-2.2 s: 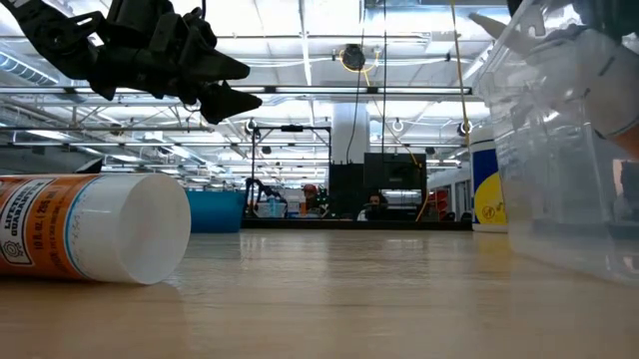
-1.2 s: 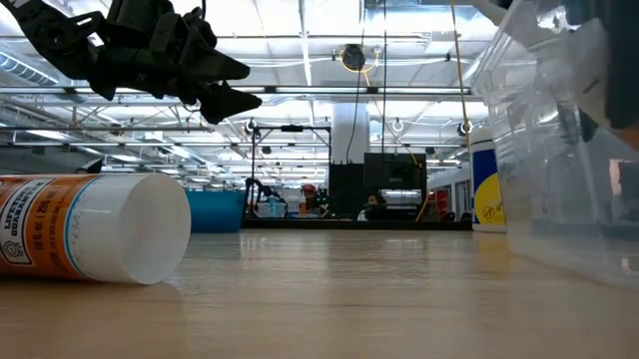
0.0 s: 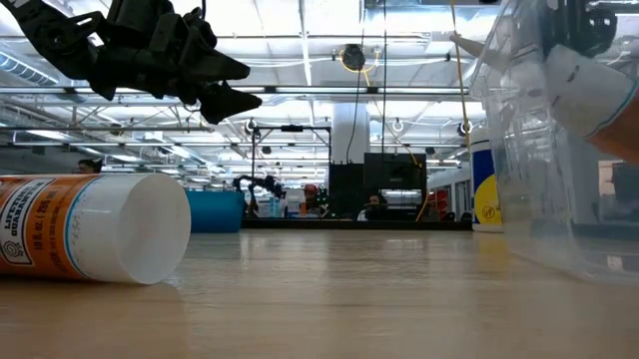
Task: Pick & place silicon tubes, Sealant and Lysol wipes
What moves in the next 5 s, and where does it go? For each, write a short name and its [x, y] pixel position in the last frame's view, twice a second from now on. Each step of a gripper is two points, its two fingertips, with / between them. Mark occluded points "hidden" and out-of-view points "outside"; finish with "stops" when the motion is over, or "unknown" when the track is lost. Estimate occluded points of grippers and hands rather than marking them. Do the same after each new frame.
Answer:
orange and white sealant tube: [624, 115] [624, 114] [621, 50] stops
robot's left gripper: [264, 100]/[252, 72] [264, 100]/[252, 72] [264, 100]/[252, 72] [264, 100]/[252, 72] [264, 100]/[252, 72] [264, 101]/[252, 72] [264, 100]/[252, 72] [264, 100]/[252, 72] [264, 100]/[253, 69] [263, 105]/[256, 70] [249, 126]/[236, 90]
robot's right gripper: [508, 89]/[525, 112] outside outside/[586, 11] outside outside outside outside outside [430, 23]/[430, 23] [451, 15]/[451, 15] [448, 30]/[448, 30]

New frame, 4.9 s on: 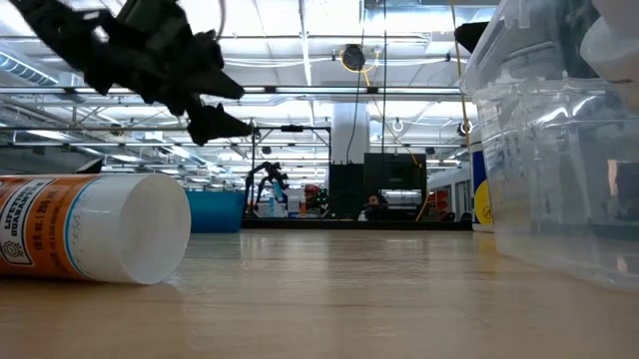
orange and white sealant tube: [40, 226] [40, 226] [40, 226] [40, 226] [42, 226] [49, 225] [58, 225] [77, 223] [100, 221] [120, 220] [142, 219]
orange and white sealant tube: hidden hidden hidden hidden hidden hidden hidden [39, 38] [137, 16] [270, 39] [276, 71]
robot's left gripper: [255, 128]/[248, 93] [216, 31]/outside outside outside outside outside outside outside outside [295, 45]/[296, 55] [281, 84]/[282, 95]
robot's right gripper: [448, 30]/[448, 30] [448, 30]/[448, 30] [448, 30]/[448, 30] [448, 31]/[448, 31] [447, 37]/[447, 37] [447, 38]/[447, 38] [447, 38]/[447, 38] [447, 37]/[447, 37] [448, 31]/[448, 31] [445, 35]/[445, 35] [380, 79]/[379, 80]

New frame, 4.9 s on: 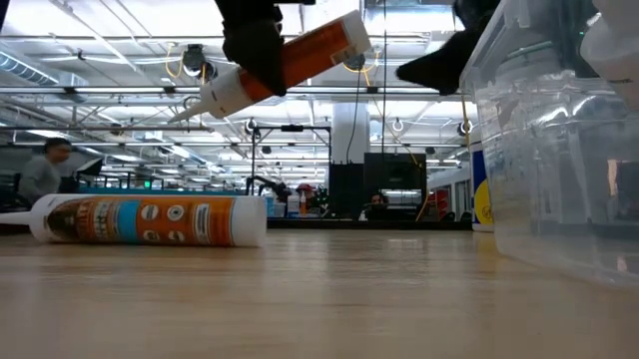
orange and white sealant tube: [139, 219] [154, 218] [163, 218] [173, 218] [179, 218] [171, 218] [164, 218] [170, 218] [179, 218] [173, 218] [165, 218]
orange and white sealant tube: [278, 69] [268, 78] [267, 78] [267, 79] [277, 90] [298, 69] [333, 11] [407, 9] [464, 10] [429, 5] hidden
clear plastic bin: [571, 146] [571, 146] [571, 146] [571, 146] [571, 146] [571, 146] [571, 146] [572, 145] [576, 144] [585, 143] [585, 143]
robot's left gripper: [282, 82]/[284, 93] [272, 92]/[273, 102] [272, 94]/[273, 103] [273, 96]/[273, 104] [271, 97]/[274, 105] [258, 52]/[257, 45] [254, 41]/[252, 32] [251, 45]/[250, 42] [252, 58]/[252, 60] stops
robot's right gripper: [392, 73]/[392, 74] [355, 63]/[355, 69] [323, 54]/[327, 61] [319, 55]/[323, 60] [319, 55]/[322, 58] [337, 15]/[338, 21] outside outside outside outside outside

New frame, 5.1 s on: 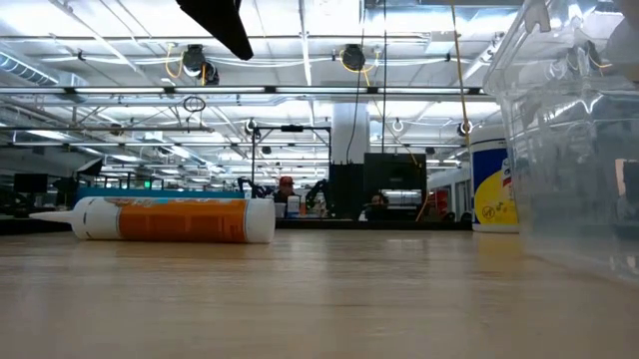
orange and white sealant tube: [164, 218] [170, 218] [179, 218] [173, 218] [167, 218] [169, 218] [175, 218] [174, 218] [171, 218] [183, 213] [199, 205]
clear plastic bin: [585, 143] [590, 142] [594, 141] [600, 141] [606, 141] stops
robot's left gripper: [252, 59]/[252, 61] [252, 59]/[252, 61] [254, 58]/[255, 59] [256, 57]/[257, 58] [257, 57]/[258, 58] [258, 62]/[261, 64] [253, 79]/[259, 82] [200, 157]/[199, 171] [163, 195]/[148, 204] [134, 229]/[121, 243] [148, 242]/[140, 249]
robot's right gripper: outside outside outside/[598, 7] outside/[563, 42] outside/[544, 52] outside outside outside [424, 10]/[386, 37] [429, 20]/[387, 46] [428, 19]/[387, 46]

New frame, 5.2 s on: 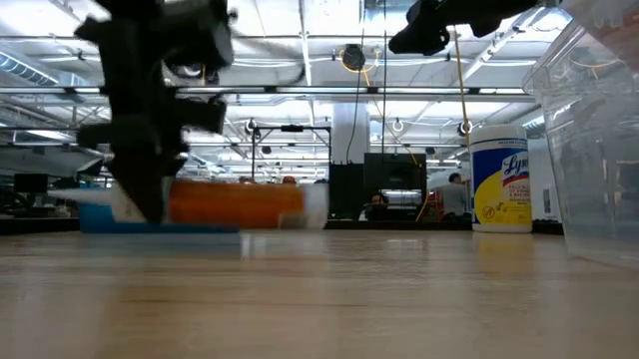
orange and white sealant tube: [206, 202] [239, 120] [228, 111] [220, 114] [222, 114] [225, 115] [271, 113] [344, 16] [479, 2] [554, 2] [530, 41]
robot's left gripper: [171, 221]/[160, 227] [209, 130]/[203, 136] [194, 126]/[190, 130] [187, 124]/[180, 126] [187, 121]/[180, 123] [184, 120]/[169, 115] outside [196, 13]/outside [185, 48]/[172, 21] stops
robot's right gripper: [421, 24]/[383, 50] [345, 59]/[329, 67] [284, 98]/[287, 91] [258, 142]/[261, 126] [263, 143]/[265, 134] [266, 139]/[268, 131] [298, 137]/[299, 132] [363, 16]/[360, 30] outside outside [595, 45]/[571, 69]

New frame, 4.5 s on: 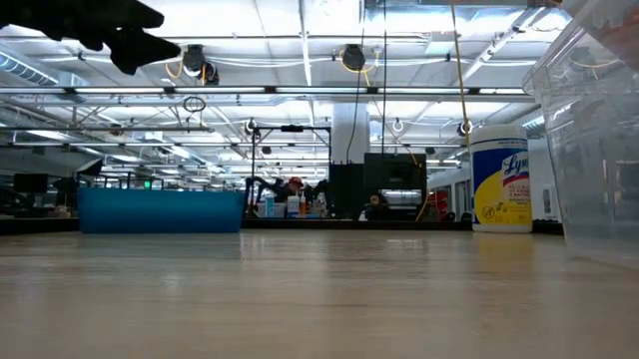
orange and white sealant tube: [554, 2] [530, 41] [544, 48] [560, 32] [579, 43] [594, 75] stops
clear plastic bin: [609, 142] [607, 143] [592, 146] [585, 144] stops
robot's left gripper: [184, 49]/[168, 21] [184, 52]/[168, 23] [183, 56]/[168, 28] [182, 57]/[168, 30] [182, 57]/[168, 30] [181, 54]/[166, 27] [179, 60]/[166, 37] [165, 89]/[153, 68] [153, 94]/[140, 74] [159, 109]/[146, 91] [159, 111]/[150, 94]
robot's right gripper: outside [595, 45]/[571, 69] [630, 62]/[599, 90] outside/[591, 101] outside outside [469, 2]/[445, 34] [467, 55]/[459, 74] [485, 75]/[479, 93] [484, 107]/[477, 119] [485, 114]/[478, 127]

